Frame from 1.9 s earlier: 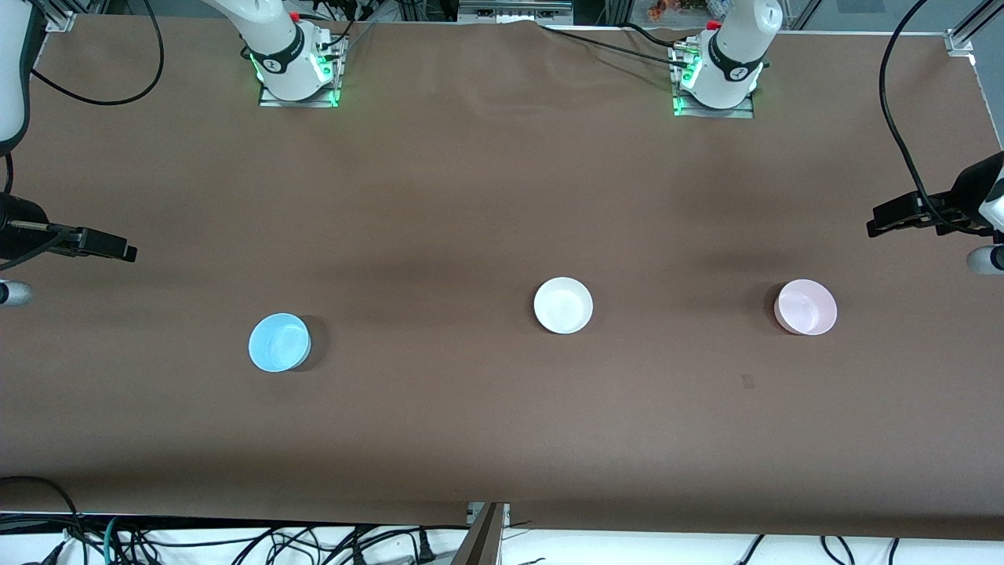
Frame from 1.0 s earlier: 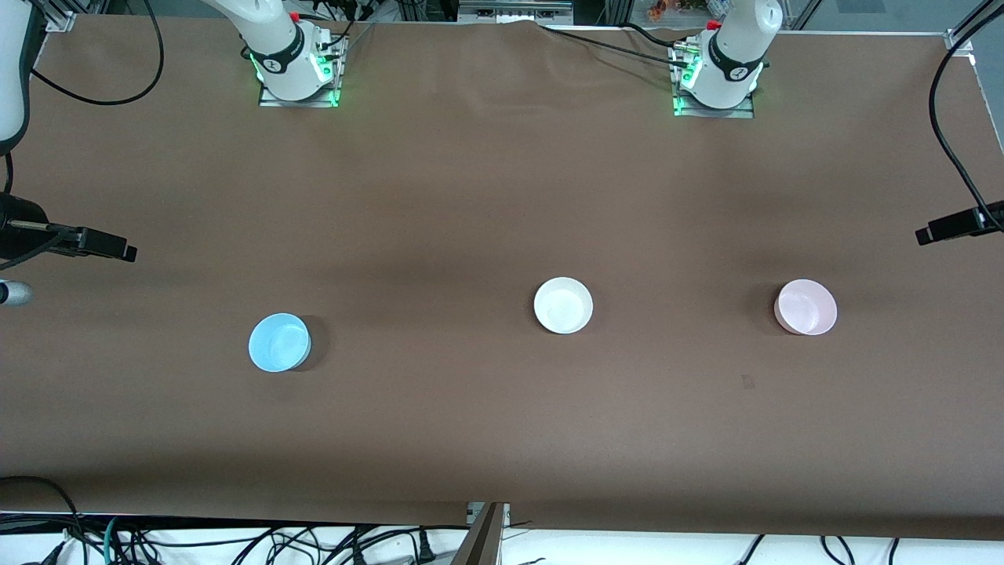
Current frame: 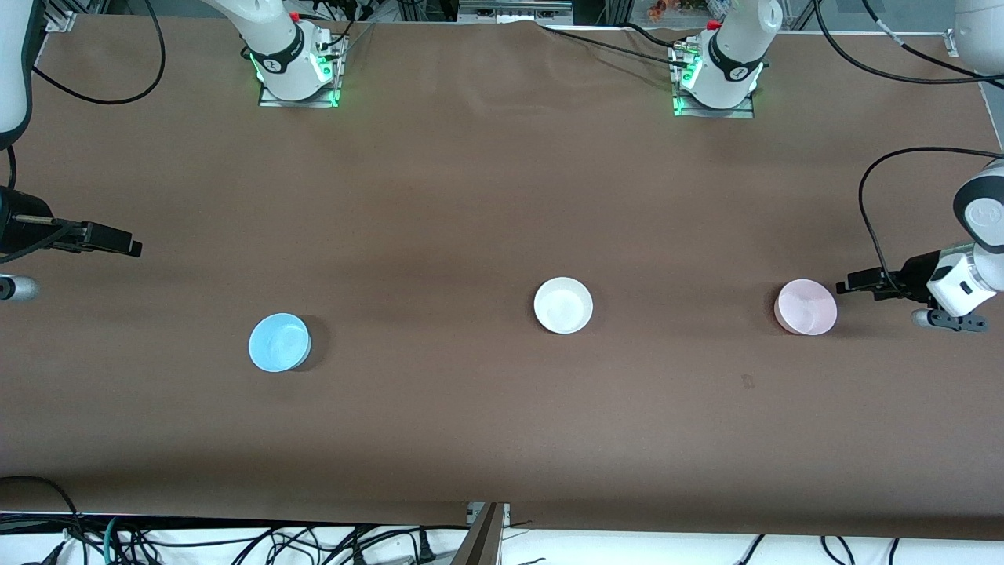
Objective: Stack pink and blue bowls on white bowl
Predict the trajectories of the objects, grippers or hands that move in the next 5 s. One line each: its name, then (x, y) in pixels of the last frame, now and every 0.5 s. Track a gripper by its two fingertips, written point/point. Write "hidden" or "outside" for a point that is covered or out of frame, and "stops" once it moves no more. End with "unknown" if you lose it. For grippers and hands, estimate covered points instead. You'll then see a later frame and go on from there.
pink bowl: (805, 308) (805, 308) (802, 308) (802, 317) (731, 326) (661, 322) (612, 313) (570, 305) stops
robot's left gripper: (840, 290)/(875, 295) (824, 302)/(855, 309) (819, 309)/(833, 312) (830, 317)/(830, 317) (764, 336)/(765, 336) (664, 325)/(665, 325) (609, 311)/(610, 311) (596, 306)/(597, 306) (595, 303)/(596, 303) stops
robot's right gripper: (85, 247)/(138, 251) (90, 249)/(144, 253) (86, 252)/(136, 255) (77, 248)/(129, 251) (81, 244)/(133, 247) (90, 231)/(143, 234) (98, 231)/(149, 235) (102, 238)/(153, 241) (105, 240)/(156, 243) (108, 245)/(159, 247) (113, 250)/(164, 252)

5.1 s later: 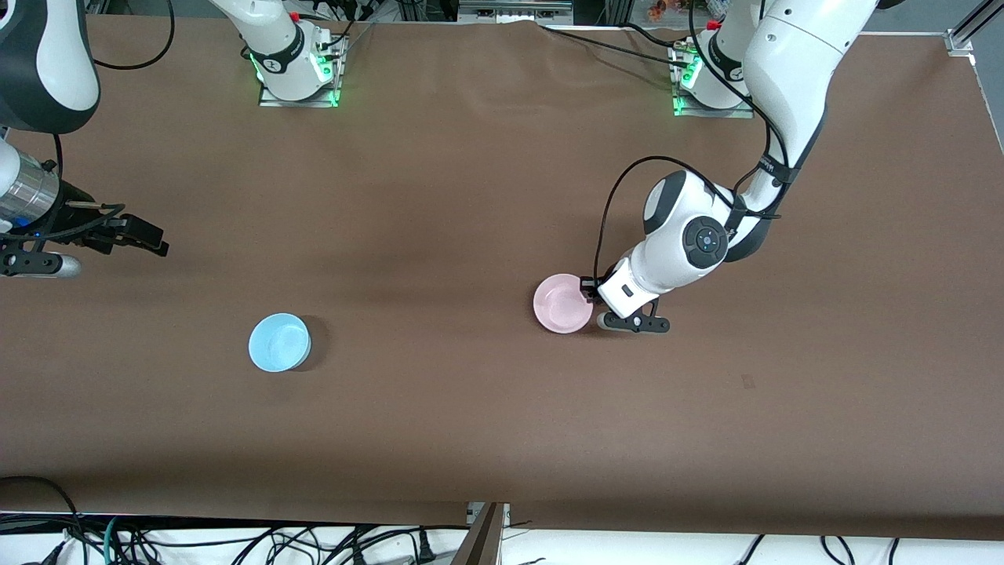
blue bowl: (279, 342) (279, 342) (279, 342) (279, 342) (279, 342) (279, 342) (279, 342) (279, 342) (300, 341) (346, 338) (391, 335)
robot's left gripper: (588, 298)/(595, 298) (580, 300)/(614, 303) (679, 322)/(720, 316) (816, 302)/(866, 291) (858, 257)/(916, 245) stops
robot's right gripper: (113, 250)/(164, 252) (121, 257)/(170, 258) (208, 307)/(252, 310) (262, 333)/(302, 335) (284, 335)/(321, 336) (257, 344)/(295, 343) (225, 345)/(264, 342) (238, 348)/(272, 345) (255, 349)/(258, 348) (266, 347)/(267, 347) (348, 337)/(349, 337)

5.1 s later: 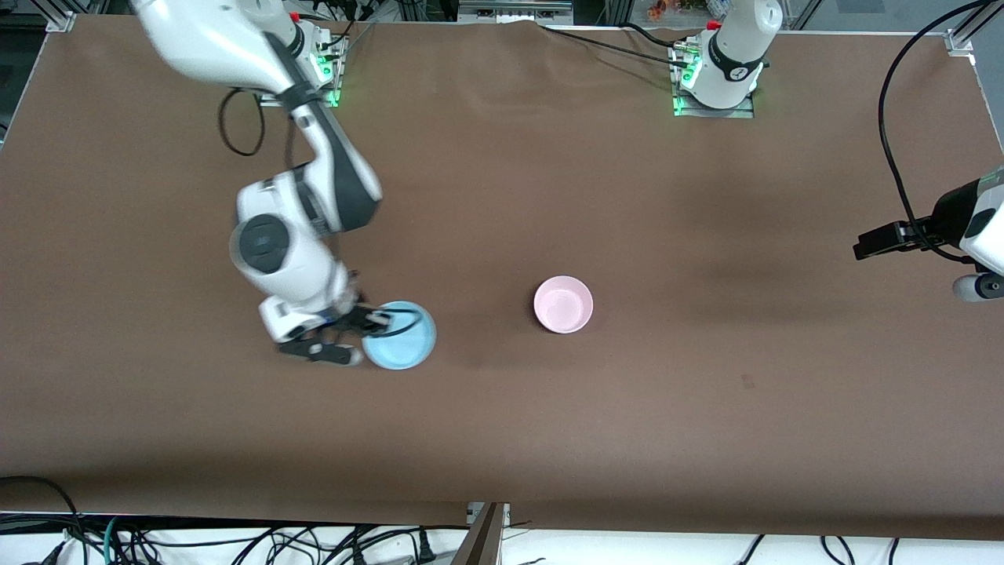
blue bowl: (398, 334) (510, 332) (559, 325) (572, 310) (567, 308) (564, 308) (559, 309) stops
robot's right gripper: (371, 334)/(372, 334) (491, 337)/(492, 338) (532, 327)/(534, 327) (547, 311)/(548, 311) (540, 307)/(541, 308) (538, 307)/(539, 308) (529, 313)/(541, 316) (516, 321)/(529, 325) (482, 320)/(495, 325) (311, 275)/(344, 282) (114, 251)/(168, 260)

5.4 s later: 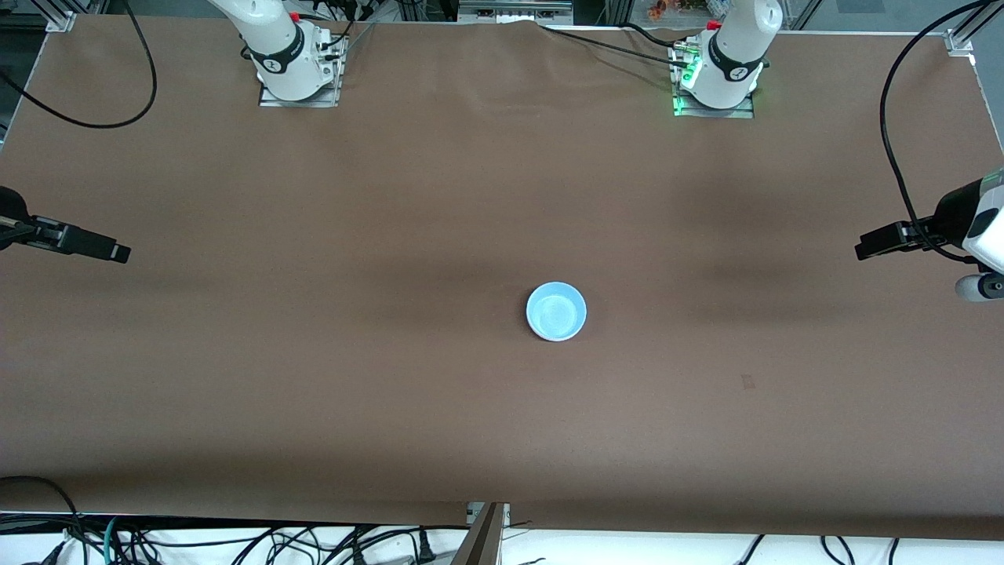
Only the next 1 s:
robot's right gripper: (73, 244)/(127, 257) (98, 218)/(154, 229) (103, 229)/(158, 240)

